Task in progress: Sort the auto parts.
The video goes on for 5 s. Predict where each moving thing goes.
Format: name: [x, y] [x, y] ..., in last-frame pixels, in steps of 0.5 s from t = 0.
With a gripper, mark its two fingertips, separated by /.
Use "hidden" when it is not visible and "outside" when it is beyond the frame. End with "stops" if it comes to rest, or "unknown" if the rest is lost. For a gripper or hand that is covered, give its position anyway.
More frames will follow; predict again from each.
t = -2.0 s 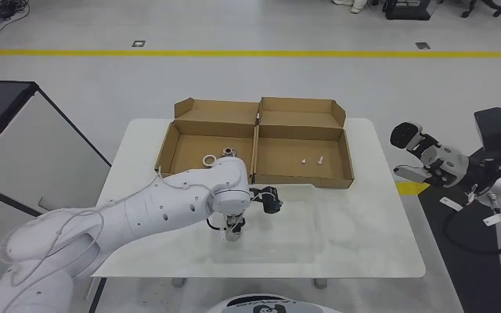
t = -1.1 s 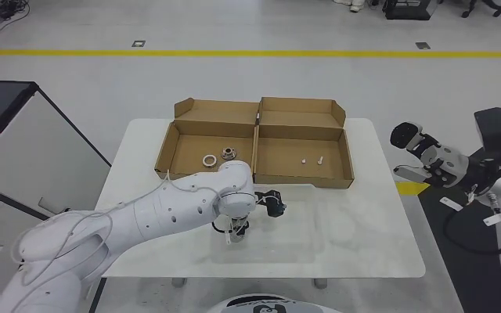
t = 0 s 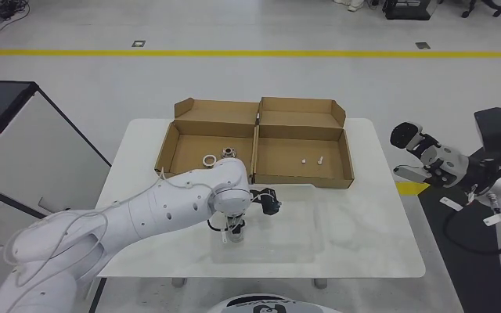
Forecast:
large silver metal ring: [236, 236] [236, 236] [236, 236] [236, 236] [236, 235] [236, 235] [237, 235] [240, 229] [247, 216] [249, 207] [255, 199]
robot's left gripper: [234, 214]/[236, 237] [236, 215]/[239, 237] [243, 212]/[246, 235] [235, 215]/[238, 237] [232, 220]/[235, 240] [234, 222]/[236, 236] [234, 224]/[235, 234] [237, 223]/[237, 224] [243, 209]/[243, 210] [247, 196]/[247, 197] [256, 195]/[257, 196]

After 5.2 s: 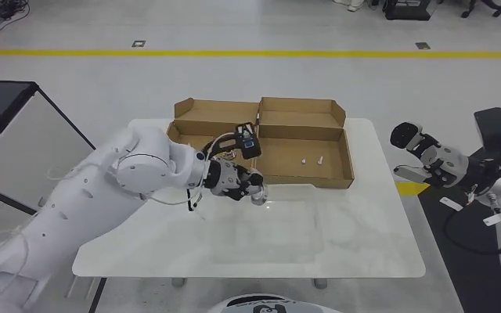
large silver metal ring: [259, 195] [235, 199] [203, 192] [183, 186] [129, 176] [126, 176] [124, 174] [118, 172] [142, 177] [135, 176] [122, 174]
robot's left gripper: [260, 188]/[260, 189] [244, 191]/[243, 192] [215, 176]/[214, 177] [203, 174]/[202, 175] [159, 163]/[157, 164] [149, 158]/[146, 160] [180, 170]/[178, 171] [135, 158]/[132, 159] [178, 169]/[177, 170] [157, 163]/[155, 164] [149, 162]/[147, 163]

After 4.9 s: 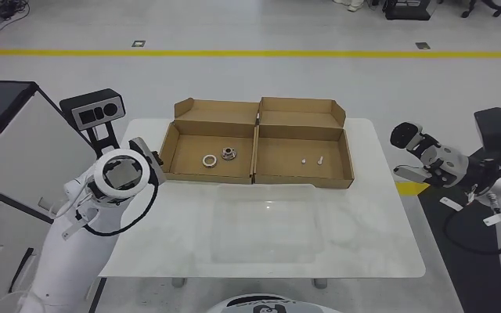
large silver metal ring: [122, 174] [122, 174] [135, 166] [224, 139] [268, 113] [244, 107] [222, 122] [206, 133] [195, 142] [189, 149] [189, 153]
robot's left gripper: [149, 162]/[147, 163] [149, 162]/[147, 163] [161, 155]/[160, 156] [275, 144]/[275, 145] [275, 108]/[276, 108] [239, 106]/[240, 106] [217, 124]/[217, 124] [201, 136]/[202, 136] [186, 143]/[187, 143] [183, 150]/[184, 150] [181, 153]/[184, 153]

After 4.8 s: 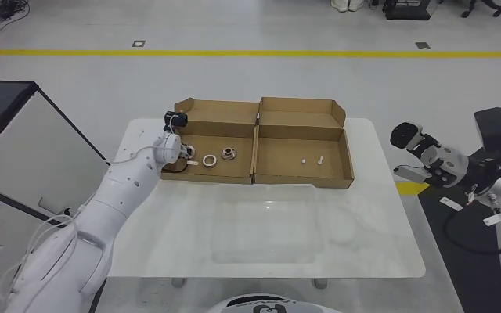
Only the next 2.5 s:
robot's left gripper: [183, 152]/[183, 152] [174, 151]/[191, 154] [173, 135]/[211, 141] [187, 128]/[226, 136] [187, 131]/[219, 143] [185, 131]/[214, 143]

